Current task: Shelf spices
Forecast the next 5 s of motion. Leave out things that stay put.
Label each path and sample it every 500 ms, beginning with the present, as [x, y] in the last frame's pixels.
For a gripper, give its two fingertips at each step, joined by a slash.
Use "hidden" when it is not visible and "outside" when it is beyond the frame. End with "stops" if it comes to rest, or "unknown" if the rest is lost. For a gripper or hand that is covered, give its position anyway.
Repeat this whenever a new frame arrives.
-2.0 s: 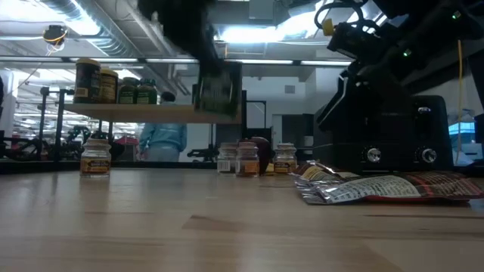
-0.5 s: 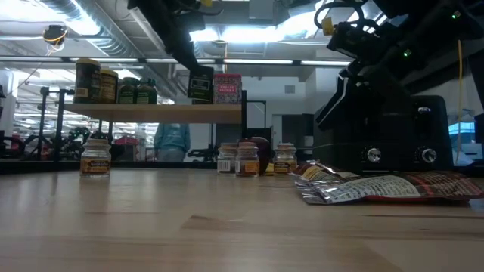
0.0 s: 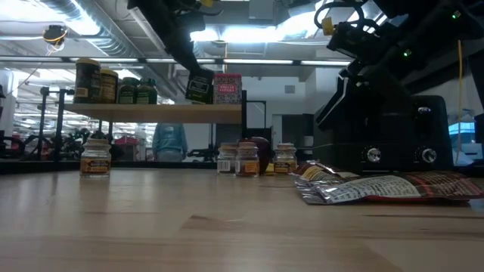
robot's left gripper: [200, 76]/[201, 75] [198, 81]/[198, 80] [200, 75]/[200, 75] [167, 47]/[168, 44] [169, 90]/[169, 90] [182, 103]/[182, 103] [188, 102]/[188, 102] [194, 105]/[194, 105] [197, 103]/[198, 103] [196, 60]/[197, 60] [197, 54]/[197, 53]
robot's right gripper: [320, 121]/[318, 115] [320, 121]/[318, 115] [320, 121]/[318, 115] [319, 120]/[318, 114] [316, 117]/[315, 111] [316, 117]/[315, 111] [315, 116]/[314, 110] [315, 116]/[314, 110] [314, 115]/[314, 109] [312, 113]/[312, 106] [292, 84]/[294, 81]

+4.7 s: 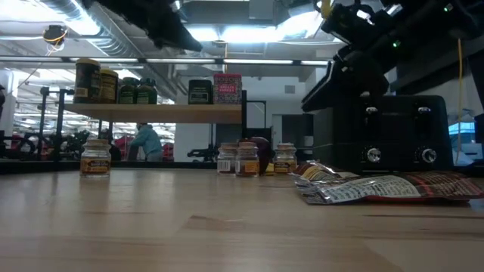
glass spice jar with orange and black label: [285, 159] [285, 159] [285, 159] [284, 159] [282, 159] [281, 159] [281, 159] [281, 159] [278, 159] [259, 148] [231, 146]
robot's left gripper: [202, 50]/[202, 50] [194, 56]/[194, 56] [190, 61]/[190, 61] stops
robot's right gripper: [303, 102]/[304, 96] [279, 69]/[284, 68] [276, 96]/[282, 97] [281, 144]/[286, 141] [277, 148]/[281, 145] [277, 146]/[280, 144] [277, 146]/[280, 144] [277, 146]/[280, 144] [276, 145]/[279, 143] [263, 125]/[262, 127] [207, 126]/[210, 127]

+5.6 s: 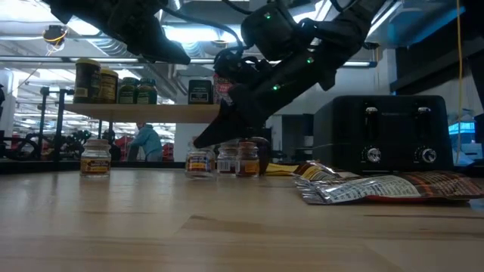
glass spice jar with orange and black label: [200, 158] [199, 159] [198, 159] [197, 159] [197, 159] [199, 159] [200, 159] [201, 159] [199, 159] [200, 143] [188, 123]
robot's left gripper: [190, 62]/[190, 62] [190, 62]/[190, 62] [190, 62]/[190, 61] [194, 52]/[194, 52] [188, 46]/[182, 34] [196, 107]/[192, 101] [207, 129]/[206, 127] [208, 141]/[210, 138] [210, 153]/[213, 153] [211, 136]/[213, 134] [192, 60]/[195, 53]
robot's right gripper: [195, 139]/[199, 138] [196, 132]/[203, 131] [244, 71]/[242, 77] [309, 70]/[305, 77] [323, 96]/[326, 101] [319, 120]/[325, 119] [319, 121]/[326, 120] [321, 123]/[328, 121] stops

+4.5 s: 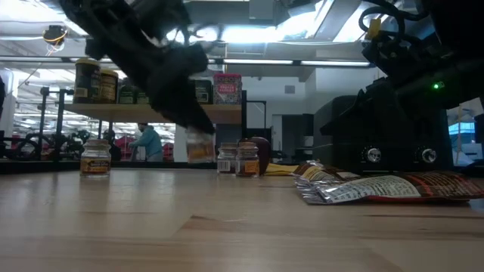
glass spice jar with orange and black label: [200, 143] [188, 123] [175, 103] [163, 83] [163, 96] stops
robot's left gripper: [211, 136]/[213, 134] [192, 60]/[195, 53] [165, 62]/[173, 61] [167, 81]/[175, 81] [166, 98]/[174, 99] [168, 93]/[177, 94] [170, 76]/[178, 75] [161, 99]/[167, 101] [154, 99]/[161, 102] [162, 101]/[169, 101] [173, 97]/[181, 97]

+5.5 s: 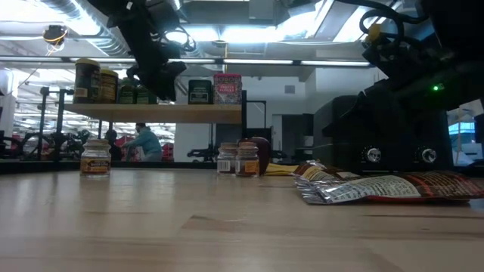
glass spice jar with barcode label: [228, 159] [228, 159] [228, 159] [228, 159] [228, 159] [228, 159] [228, 159] [228, 159] [237, 152] [207, 93] [183, 66]
glass spice jar with orange label: [247, 159] [247, 159] [247, 159] [247, 159] [247, 159] [247, 159] [249, 159] [254, 159] [261, 159] stops
robot's left gripper: [166, 99]/[174, 101] [166, 98]/[174, 100] [198, 50]/[202, 45] [227, 91]/[230, 86] [227, 135]/[234, 136] [228, 139]/[235, 141] [226, 154]/[231, 158] [227, 157]/[232, 162] [237, 149]/[241, 151] [225, 91]/[230, 88] [169, 59]/[177, 58]

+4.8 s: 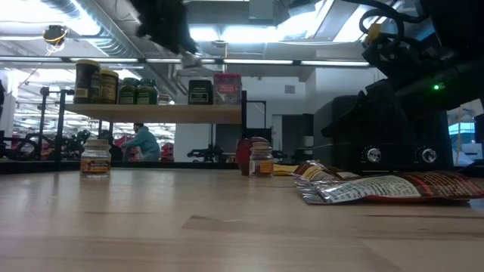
glass spice jar with barcode label: [190, 58] [172, 78] [172, 94] [176, 97] [179, 97] stops
robot's left gripper: [190, 58]/[197, 54] [164, 76]/[173, 76] [171, 95]/[179, 97] [174, 97]/[184, 99] [177, 96]/[186, 98] [175, 86]/[184, 87] [168, 96]/[177, 97] [171, 102]/[180, 104] [171, 103]/[181, 105] [173, 98]/[182, 99] [165, 73]/[169, 68]

